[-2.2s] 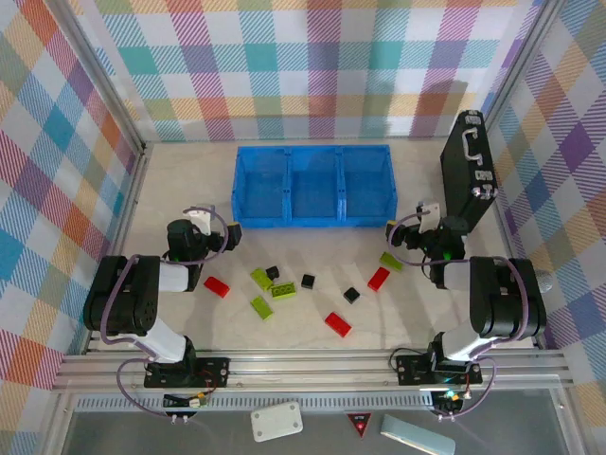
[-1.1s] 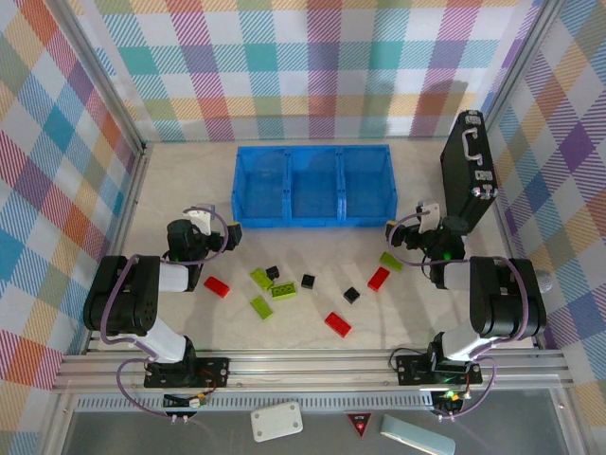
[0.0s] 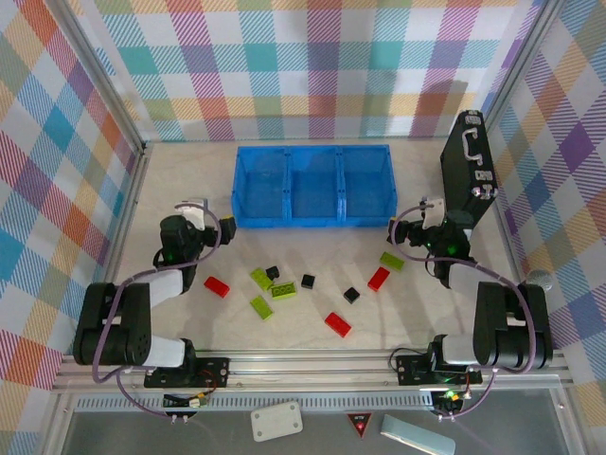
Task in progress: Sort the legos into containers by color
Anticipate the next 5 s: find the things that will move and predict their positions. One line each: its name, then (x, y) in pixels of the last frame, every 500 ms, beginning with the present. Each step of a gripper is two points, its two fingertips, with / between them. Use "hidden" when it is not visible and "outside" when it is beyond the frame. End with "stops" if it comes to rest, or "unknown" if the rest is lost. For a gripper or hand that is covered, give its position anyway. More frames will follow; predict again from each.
robot's left gripper: (199, 214)/(229, 216) (198, 209)/(228, 206) (197, 217)/(227, 210) (196, 225)/(227, 222) (196, 225)/(227, 222) (192, 225)/(225, 222) stops
robot's right gripper: (393, 219)/(422, 214) (392, 217)/(422, 215) (394, 225)/(420, 231) (394, 236)/(413, 242) (388, 240)/(405, 245) (388, 237)/(403, 243) (386, 232)/(402, 238) (388, 231)/(401, 236) (389, 233)/(400, 237) (392, 228)/(404, 232) (382, 226)/(393, 229)

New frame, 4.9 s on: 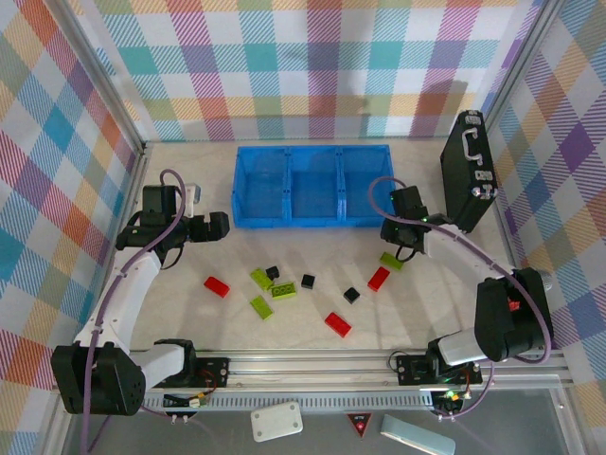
robot's right gripper: (388, 230)/(400, 233) (335, 208)/(346, 208) (283, 197)/(293, 196) (260, 195)/(269, 194) (255, 207)/(263, 206) (249, 208)/(262, 206) (247, 207)/(261, 204) (260, 224)/(274, 220) (276, 261)/(290, 256) (272, 283)/(293, 277) (271, 287)/(297, 281)

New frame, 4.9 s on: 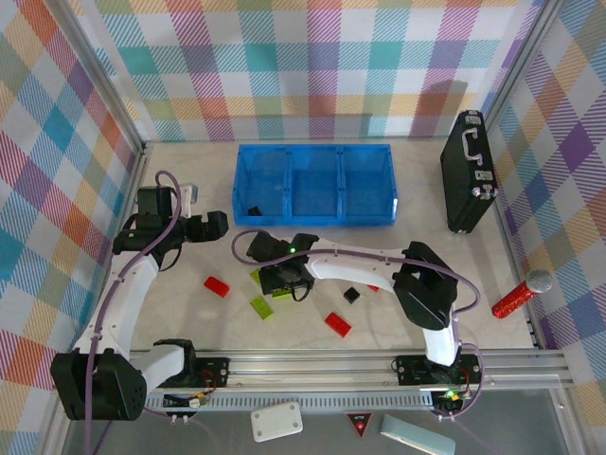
lime green lego brick: (283, 291) (283, 291) (283, 291) (283, 291) (283, 290) (282, 289) (281, 284) hidden hidden hidden (310, 203)
robot's right gripper: (271, 285)/(296, 279) (271, 291)/(299, 284) (269, 292)/(297, 285) (270, 293)/(296, 286) (271, 293)/(295, 287) (272, 292)/(294, 287) (272, 288)/(294, 283) (269, 276)/(290, 270) (281, 245)/(301, 241) (296, 205)/(316, 204) (303, 200)/(322, 201)

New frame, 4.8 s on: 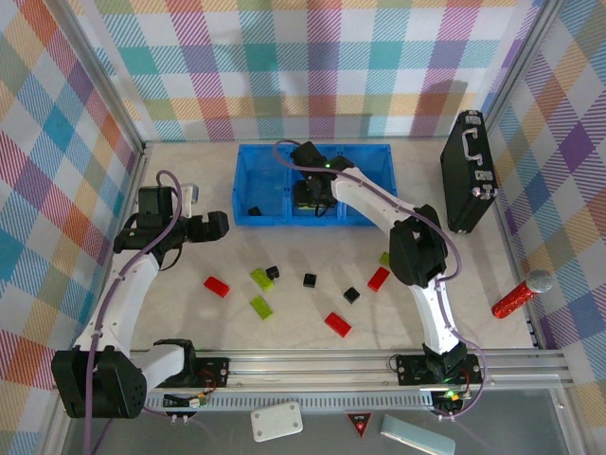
robot's right gripper: (302, 201)/(321, 201) (303, 202)/(321, 202) (303, 203)/(323, 204) (302, 201)/(324, 201) (306, 182)/(330, 183) (334, 209)/(359, 211) (362, 263)/(387, 267) (364, 275)/(386, 280) (367, 276)/(388, 281) stops

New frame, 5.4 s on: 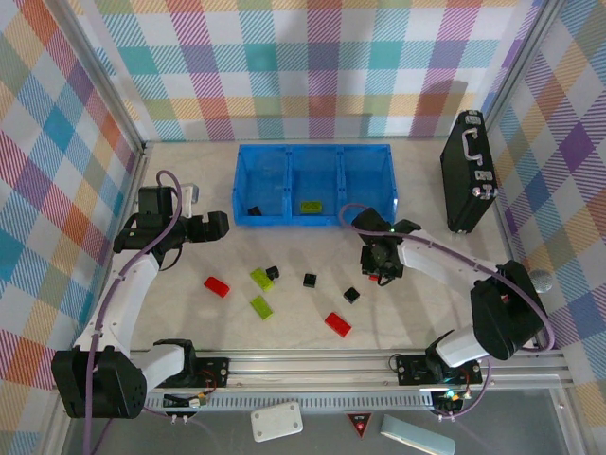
red lego brick: (378, 270) (378, 237) (369, 204) (357, 191) (353, 191) stops
robot's left gripper: (191, 224)/(223, 221) (191, 224)/(223, 221) (192, 226)/(223, 223) (192, 228)/(223, 225) (192, 228)/(223, 225) (192, 228)/(223, 225) (191, 230)/(222, 226) (192, 240)/(222, 231) (208, 254)/(237, 246) (229, 267)/(253, 259) (251, 270)/(271, 266)
robot's right gripper: (372, 269)/(383, 271) (373, 237)/(384, 238) (366, 205)/(374, 206) (353, 191)/(359, 192) (348, 191)/(356, 192) (347, 191)/(358, 192) (351, 185)/(363, 187) (357, 210)/(369, 211) (363, 225)/(376, 226) (366, 229)/(379, 230) (368, 233)/(381, 235)

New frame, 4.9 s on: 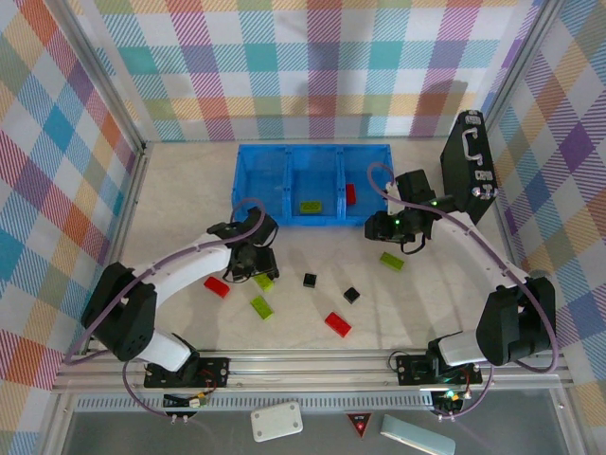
black lego brick: (273, 273) (273, 273) (273, 273) (273, 273) (273, 273) (273, 273) (272, 271) (273, 245) (266, 210) (264, 196) (265, 191)
robot's left gripper: (247, 271)/(268, 266) (267, 267)/(284, 264) (263, 267)/(282, 264) (263, 268)/(281, 266) (264, 268)/(280, 266) (266, 268)/(279, 266) (267, 268)/(278, 266) (268, 243)/(280, 242) (253, 207)/(264, 206) (258, 190)/(268, 190) (260, 191)/(270, 191)
robot's right gripper: (368, 233)/(381, 235) (371, 235)/(384, 237) (373, 239)/(385, 240) (373, 240)/(386, 241) (373, 240)/(386, 242) (374, 241)/(387, 242) (375, 241)/(388, 242) (382, 244)/(395, 245) (389, 249)/(402, 250) (394, 253)/(408, 254) (396, 253)/(410, 254)

